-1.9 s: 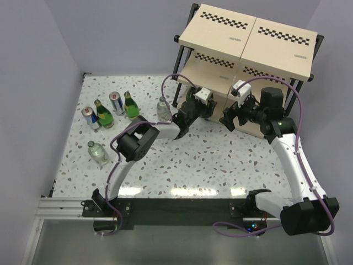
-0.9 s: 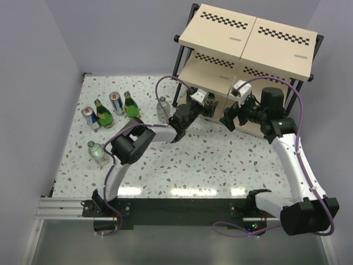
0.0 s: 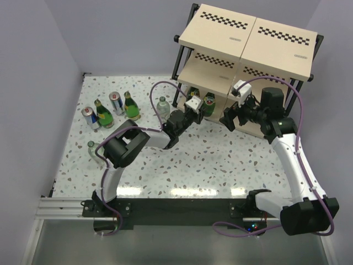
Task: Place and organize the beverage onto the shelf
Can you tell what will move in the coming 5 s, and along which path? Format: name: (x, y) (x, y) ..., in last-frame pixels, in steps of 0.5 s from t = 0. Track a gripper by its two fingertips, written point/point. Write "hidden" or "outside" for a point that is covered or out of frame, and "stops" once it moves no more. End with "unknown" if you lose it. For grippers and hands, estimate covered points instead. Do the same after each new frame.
robot's left gripper: (204, 105)/(207, 107) (206, 107)/(208, 108) (207, 107)/(209, 108) (206, 107)/(209, 109) (198, 107)/(207, 115) (158, 99)/(177, 112) (114, 108)/(138, 115) (101, 113)/(126, 117) (88, 118)/(114, 119) stops
robot's right gripper: (220, 120)/(234, 105) (220, 119)/(234, 105) (221, 119)/(235, 105) (221, 119)/(235, 105) (217, 125)/(228, 109) (208, 138)/(212, 119) (169, 132)/(171, 112) (126, 121)/(137, 105) (120, 109)/(135, 97) (121, 103)/(134, 95) (124, 100)/(129, 96)

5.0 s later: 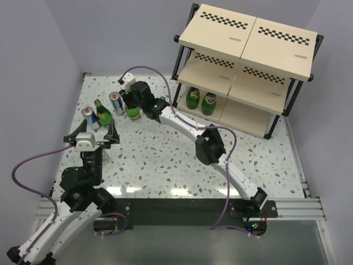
green glass bottle with yellow label: (132, 107) (142, 129) (158, 144) (189, 144) (211, 143) (213, 144) (213, 145) (213, 145) (213, 145) (212, 146) (210, 147)
robot's left gripper: (87, 118)/(113, 118) (84, 119)/(110, 119) (90, 119)/(116, 121) (137, 120)/(155, 134) (181, 140)/(190, 158) (200, 139)/(208, 157) (208, 136)/(216, 154) (212, 137)/(219, 153) (214, 138)/(220, 153) stops
robot's right gripper: (124, 100)/(129, 96) (131, 122)/(134, 117) (152, 141)/(153, 135) (188, 139)/(190, 133) (206, 139)/(208, 133) stops

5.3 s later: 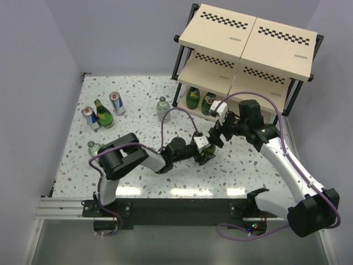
green glass bottle with yellow label: (209, 149) (208, 148) (213, 139) (220, 129) (225, 122) (227, 119) (229, 118) (229, 118) stops
robot's left gripper: (210, 142)/(216, 155) (207, 142)/(214, 154) (209, 136)/(216, 148) (220, 123)/(229, 134) (222, 117)/(232, 127) (225, 115)/(235, 124) (225, 115)/(235, 124) (225, 115)/(235, 124) (225, 115)/(235, 124) (225, 115)/(235, 124) (228, 111)/(238, 121)
robot's right gripper: (207, 140)/(215, 124) (209, 136)/(219, 119) (222, 123)/(237, 107) (234, 107)/(256, 99) (237, 103)/(260, 97) (240, 101)/(264, 97) stops

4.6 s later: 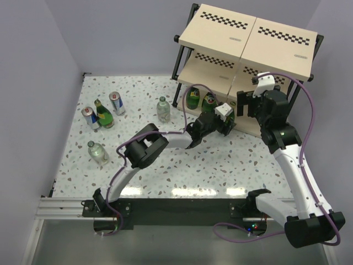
green glass bottle with yellow label: (229, 117) (231, 115) (232, 113) (229, 115) (229, 115) (225, 118) (217, 125) (210, 129) (211, 134) stops
robot's left gripper: (226, 114)/(236, 123) (228, 111)/(238, 121) (229, 108)/(239, 118) (226, 112)/(236, 121) (226, 110)/(236, 119) (224, 114)/(234, 122) (215, 123)/(224, 132) (210, 126)/(218, 137) (212, 131)/(220, 142) stops
robot's right gripper: (240, 101)/(263, 97) (240, 102)/(263, 98) (240, 102)/(263, 98) (240, 102)/(263, 98) (240, 102)/(263, 98) (239, 102)/(262, 98) (231, 110)/(242, 104) (212, 127)/(223, 113) (206, 125)/(217, 114) (212, 118)/(222, 113) (213, 117)/(228, 106)

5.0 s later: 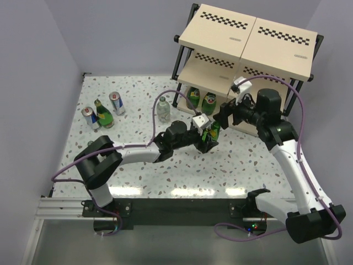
green glass bottle with yellow label: (212, 133) (219, 125) (223, 120) (227, 114) (228, 113) (229, 112) (230, 112) stops
robot's left gripper: (210, 131)/(218, 142) (215, 125)/(223, 135) (219, 120)/(228, 129) (221, 115)/(231, 123) (222, 112)/(232, 120) (224, 108)/(235, 116) (226, 109)/(236, 118) (227, 107)/(237, 115) stops
robot's right gripper: (214, 116)/(229, 105) (233, 97)/(254, 89) (240, 85)/(266, 81) (237, 89)/(261, 83) stops

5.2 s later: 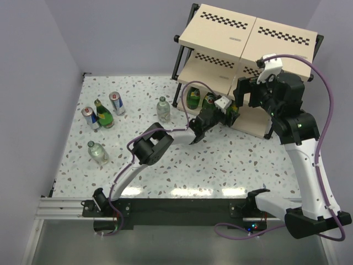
robot's left gripper: (229, 105)/(239, 114) (229, 106)/(239, 114) (230, 106)/(240, 114) (231, 105)/(241, 113) (230, 104)/(243, 114) (223, 113)/(236, 123) (220, 115)/(233, 126) (190, 121)/(204, 136) (141, 101)/(162, 109) (100, 98)/(120, 93) (90, 100)/(105, 96)
robot's right gripper: (235, 91)/(259, 85) (235, 91)/(259, 86) (235, 91)/(259, 86) (235, 91)/(259, 86) (234, 92)/(258, 86) (234, 93)/(258, 88) (231, 102)/(253, 91) (219, 124)/(231, 101) (200, 144)/(204, 125) (191, 145)/(194, 127) (194, 150)/(196, 130)

